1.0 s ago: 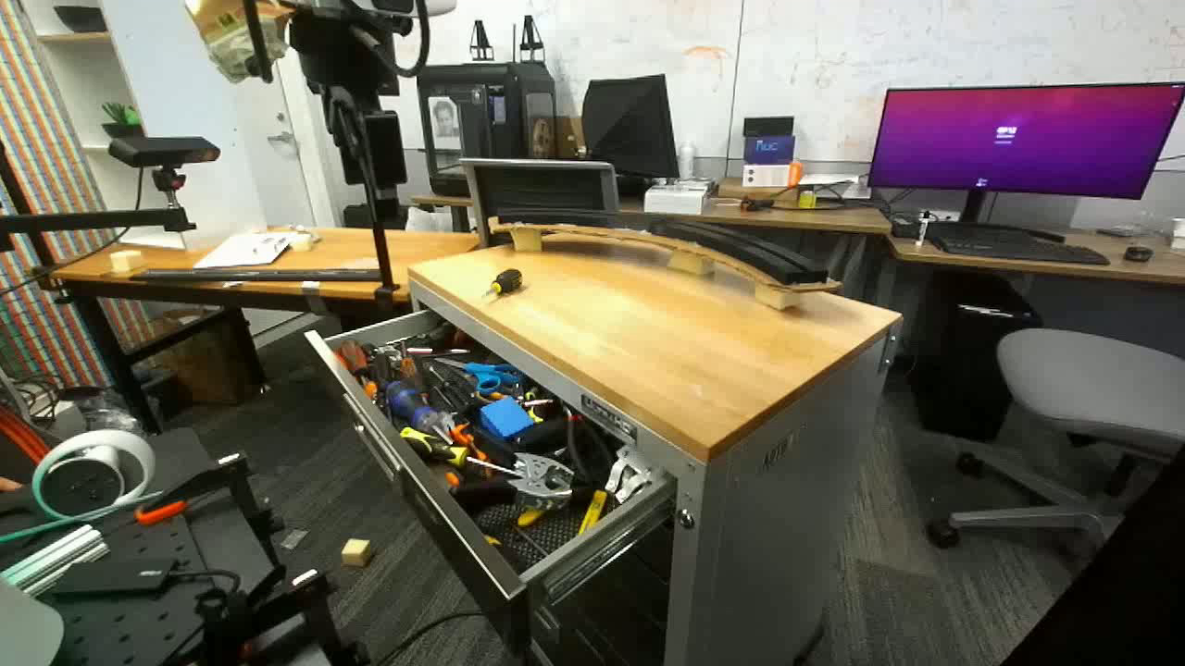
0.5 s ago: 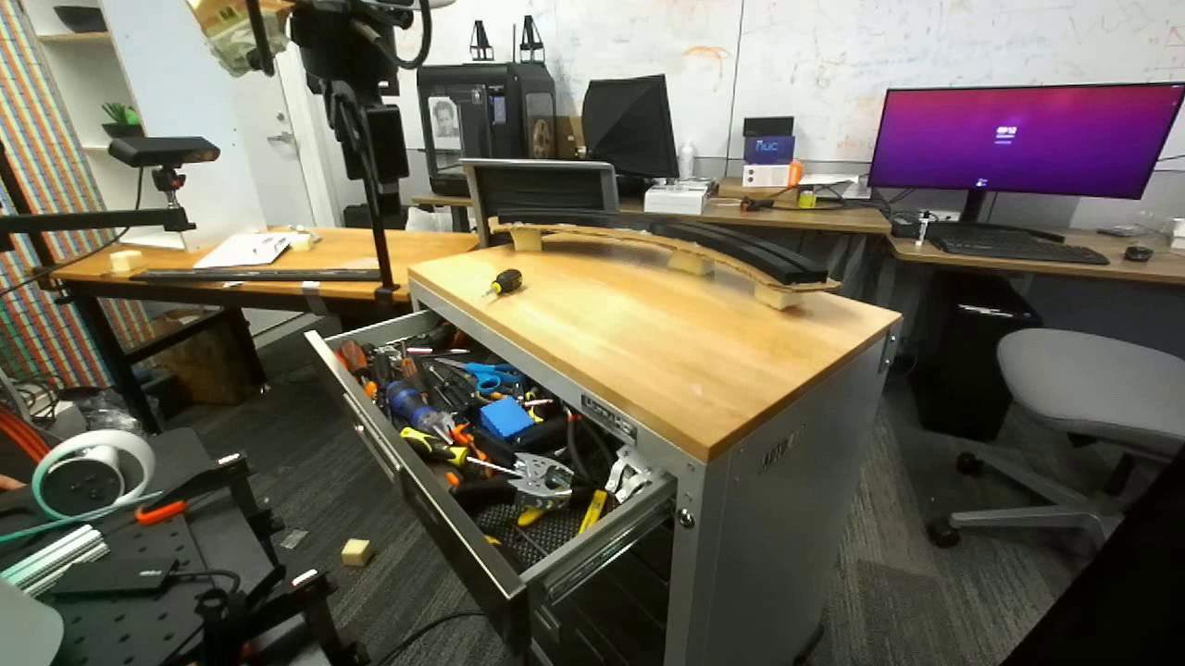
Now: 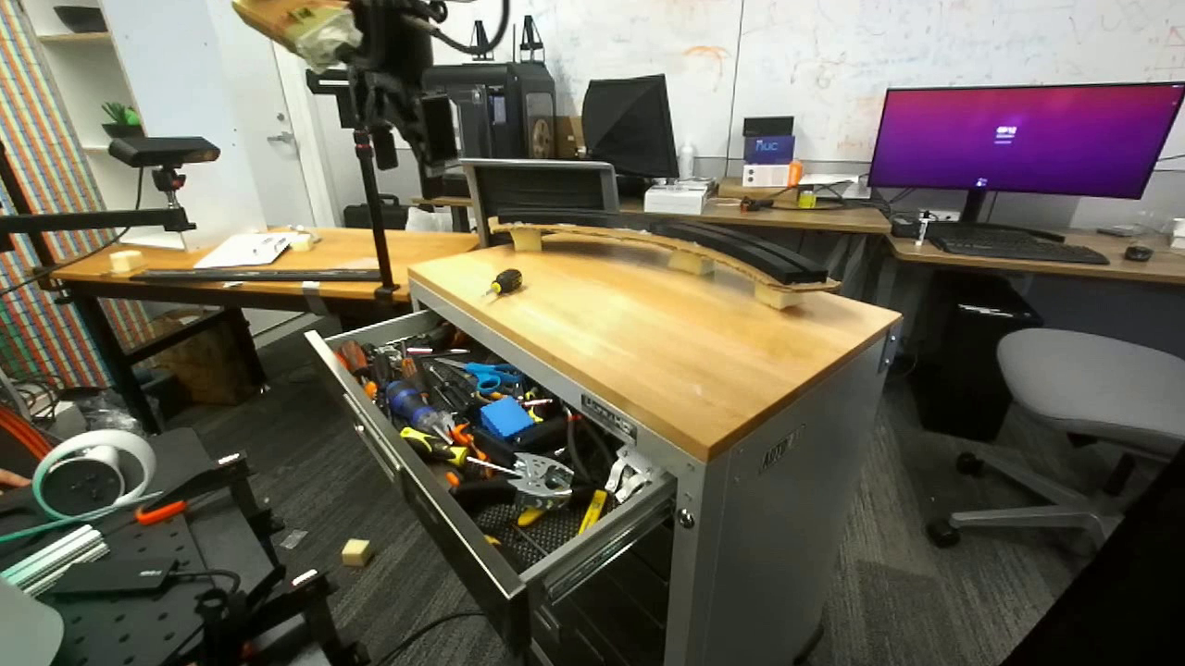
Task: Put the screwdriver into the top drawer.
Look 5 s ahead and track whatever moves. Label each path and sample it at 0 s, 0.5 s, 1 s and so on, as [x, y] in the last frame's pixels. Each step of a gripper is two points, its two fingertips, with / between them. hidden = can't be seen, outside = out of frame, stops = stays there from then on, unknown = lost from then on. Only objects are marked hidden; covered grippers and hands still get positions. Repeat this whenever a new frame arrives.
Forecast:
stubby black and yellow screwdriver: [506, 283] [506, 283] [506, 283] [506, 283] [504, 283] [490, 286] [431, 302] [403, 348] [399, 352] hidden hidden
gripper: [435, 198]/[391, 173] [497, 203]/[441, 188] [526, 250]/[473, 241] [546, 272]/[511, 267] [526, 282]/[500, 276] [509, 288]/[492, 283] [444, 305]/[425, 298] [421, 324]/[379, 303] [328, 383]/[309, 344] [321, 432]/[320, 417] [373, 425]/[373, 425]

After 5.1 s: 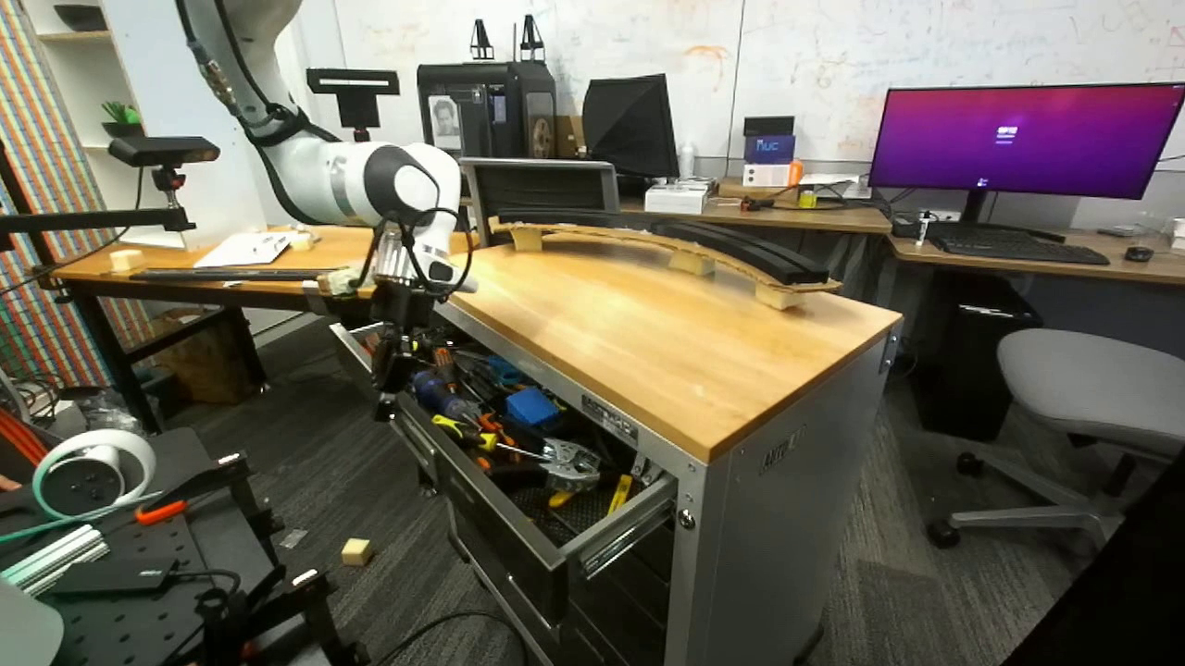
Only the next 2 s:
metal tool drawer with black front: [502, 433] [528, 416] [541, 407] stops
gripper: [383, 422]/[383, 422] [453, 398]/[453, 398] [489, 383]/[489, 384] [494, 374]/[488, 376] [492, 271]/[464, 279]

